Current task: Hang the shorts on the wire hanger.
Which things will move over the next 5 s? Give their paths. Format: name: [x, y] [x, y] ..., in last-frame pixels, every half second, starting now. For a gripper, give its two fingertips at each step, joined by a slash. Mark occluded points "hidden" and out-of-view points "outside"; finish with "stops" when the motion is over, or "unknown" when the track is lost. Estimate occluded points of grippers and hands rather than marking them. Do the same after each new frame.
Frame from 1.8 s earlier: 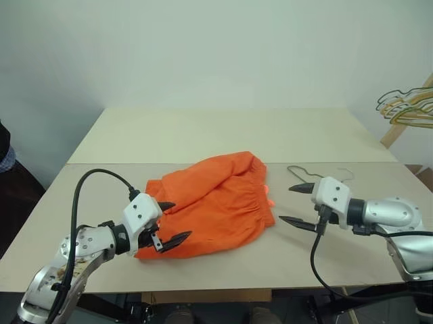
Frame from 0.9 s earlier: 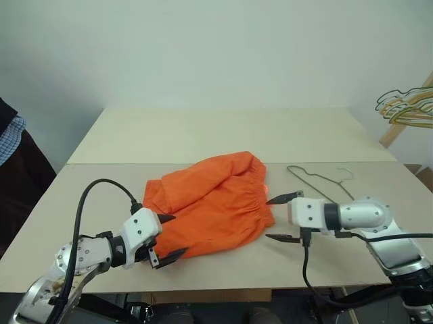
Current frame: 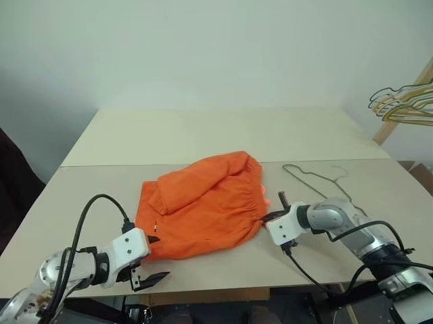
orange shorts: [204, 207] [203, 206] [204, 209] [209, 183] [208, 103] [204, 165] [205, 202] [206, 216] [205, 221] stops
left gripper: [160, 240]/[170, 272] [157, 241]/[160, 261] [153, 243]/[152, 252] [156, 187]/[156, 190] [139, 68]/[141, 71] [140, 186]/[140, 189] [145, 260]/[144, 263] [144, 267]/[146, 298] [151, 248]/[156, 294] [166, 229]/[173, 270] [182, 210]/[190, 246]
right gripper: [260, 219]/[262, 222] [259, 218]/[261, 222] [263, 224]/[265, 228] [267, 188]/[269, 192] [271, 99]/[271, 103] [266, 180]/[267, 184] [272, 224]/[275, 228] [278, 229]/[291, 250] [284, 219]/[298, 245] [296, 205]/[300, 221] [308, 191]/[301, 198]

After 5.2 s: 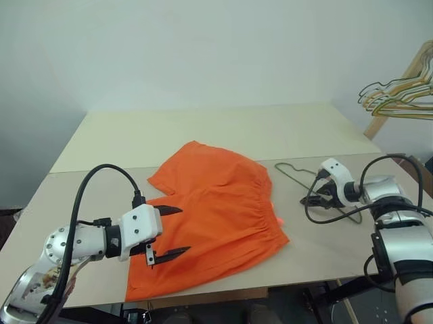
green wire hanger: [317, 184] [317, 193] [316, 184] [313, 107] [252, 105] [237, 101] [235, 108] [218, 110] [201, 110] [215, 125] [219, 124]
left gripper: [183, 211]/[191, 246] [182, 208]/[190, 245] [181, 184]/[198, 217] [189, 148]/[216, 165] [200, 97]/[234, 105] [198, 98]/[225, 100] [211, 101]/[217, 102] [195, 101]/[199, 104] [167, 102]/[170, 106] [172, 116]/[175, 120] [175, 116]/[178, 120]
right gripper: [307, 193]/[300, 201] [310, 196]/[308, 198] [310, 187]/[308, 190] [297, 117]/[294, 119] [244, 128]/[242, 131] [231, 128]/[228, 131] [228, 135]/[224, 139] [235, 148]/[228, 158] [246, 172]/[240, 187] [240, 199]/[243, 214] [237, 198]/[241, 214]

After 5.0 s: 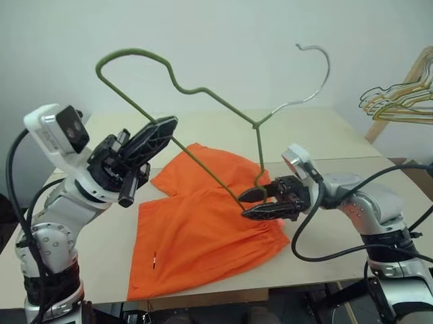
orange shorts: [204, 222] [204, 222] [204, 222] [201, 223] [200, 223] [200, 223] [200, 222] [204, 221] [202, 217] [202, 216] [200, 214]
green wire hanger: [219, 124] [213, 124] [263, 132] [309, 184] [325, 223] [323, 229] [305, 219] [296, 216] [274, 200] [266, 190] [260, 182]
left gripper: [175, 116]/[178, 120] [175, 116]/[177, 120] [177, 161]/[187, 181] [194, 199]/[201, 233] [199, 208]/[203, 245] [197, 210]/[202, 247] [196, 209]/[202, 244] [195, 213]/[201, 248] [197, 209]/[204, 244] stops
right gripper: [237, 198]/[241, 214] [239, 205]/[239, 209] [271, 198]/[270, 201] [320, 234]/[320, 236] [346, 267]/[346, 269] [346, 272]/[346, 275] [328, 263]/[328, 266] [316, 252]/[316, 254] [292, 232]/[292, 234] [284, 221]/[284, 223] [273, 213]/[274, 216]

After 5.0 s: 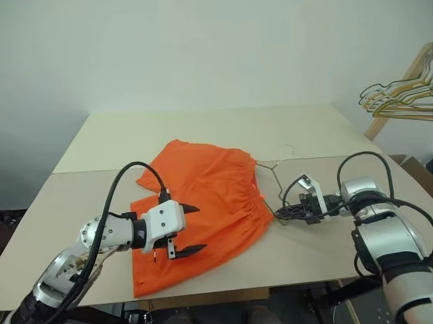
orange shorts: [200, 214] [198, 209] [194, 211] [188, 214] [189, 215] [190, 216] [183, 216] [178, 216] [178, 216] [179, 215] [190, 213]
green wire hanger: [260, 182] [254, 167] [243, 165] [229, 168] [225, 173] [224, 172] [216, 167] [214, 161] [214, 159] [213, 159] [206, 163]
left gripper: [200, 210]/[207, 245] [204, 192]/[212, 227] [189, 109]/[198, 145] [202, 134]/[200, 165] [198, 157]/[196, 171] [197, 163]/[199, 169] [187, 159]/[189, 163] [184, 155]/[186, 159] [184, 153]/[186, 157] [183, 154]/[185, 157] [178, 156]/[180, 160]
right gripper: [273, 213]/[274, 216] [271, 201]/[272, 203] [267, 198]/[268, 200] [260, 198]/[260, 201] [258, 198]/[258, 201] [258, 196]/[259, 198] [288, 167]/[278, 186] [273, 202]/[263, 211] [242, 204]/[239, 209] [242, 199]/[241, 202] [257, 193]/[257, 196]

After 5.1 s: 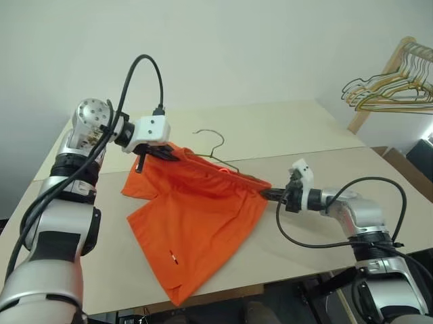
orange shorts: [193, 213] [204, 211] [218, 202] [222, 204] [229, 205] [244, 199] [243, 200] [248, 195] [272, 182] [305, 182] [365, 179]
green wire hanger: [205, 164] [203, 170] [212, 164] [219, 164] [227, 160] [234, 146] [233, 148] [244, 138] [282, 116] [335, 120] hidden
left gripper: [177, 157]/[179, 160] [175, 161]/[177, 164] [181, 159]/[183, 163] [186, 159]/[188, 163] [192, 156]/[194, 159] [198, 143]/[200, 147] [195, 142]/[196, 151] [178, 121]/[183, 149] [172, 109]/[184, 142] [188, 115]/[201, 148] [201, 115]/[217, 147]
right gripper: [260, 192]/[260, 194] [264, 187]/[265, 190] [256, 168]/[254, 171] [259, 164]/[257, 174] [265, 156]/[261, 174] [274, 147]/[266, 166] [272, 156]/[268, 162] [278, 155]/[276, 158] [311, 143]/[310, 146] [351, 152]/[351, 155] outside

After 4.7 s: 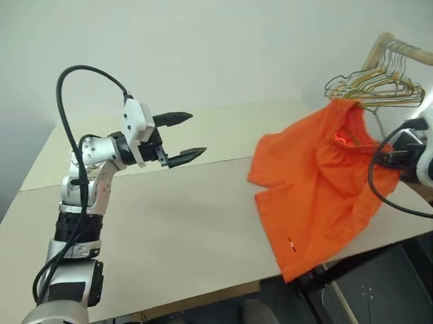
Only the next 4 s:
orange shorts: [324, 182] [392, 177] [402, 176] [410, 176] [411, 184] [411, 187] [412, 190] [411, 190] [414, 194]
left gripper: [193, 115]/[207, 148] [207, 114]/[224, 146] [209, 116]/[229, 146] [211, 117]/[233, 145] [213, 119]/[235, 149] [215, 119]/[235, 151] [218, 121]/[238, 154] [218, 124]/[238, 158] [206, 127]/[227, 160]
right gripper: [373, 157]/[373, 161] outside outside outside outside outside outside outside [348, 76]/[355, 99]

